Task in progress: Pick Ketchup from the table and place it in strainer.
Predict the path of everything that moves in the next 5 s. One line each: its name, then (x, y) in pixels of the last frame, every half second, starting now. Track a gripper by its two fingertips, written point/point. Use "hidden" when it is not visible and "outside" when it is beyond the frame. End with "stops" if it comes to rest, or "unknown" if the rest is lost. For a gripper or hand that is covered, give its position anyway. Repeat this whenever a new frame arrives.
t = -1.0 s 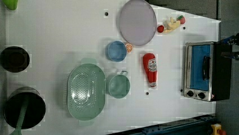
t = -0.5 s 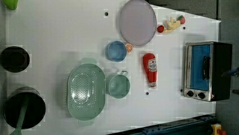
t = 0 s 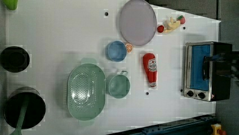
red plush ketchup bottle: (150, 69) (150, 69) (151, 69) (151, 71) (152, 74) (168, 72) (187, 69) (154, 80) (122, 89) (92, 99) (87, 97)
black robot gripper: (206, 59)/(217, 73) (170, 66)/(182, 68) (157, 66)/(170, 67) (148, 67)/(160, 68) (145, 69)/(154, 69) (160, 66)/(169, 67) (177, 61)/(186, 63) (145, 73)/(153, 75) (113, 82)/(122, 83) (82, 89)/(92, 91) (102, 80)/(115, 85)

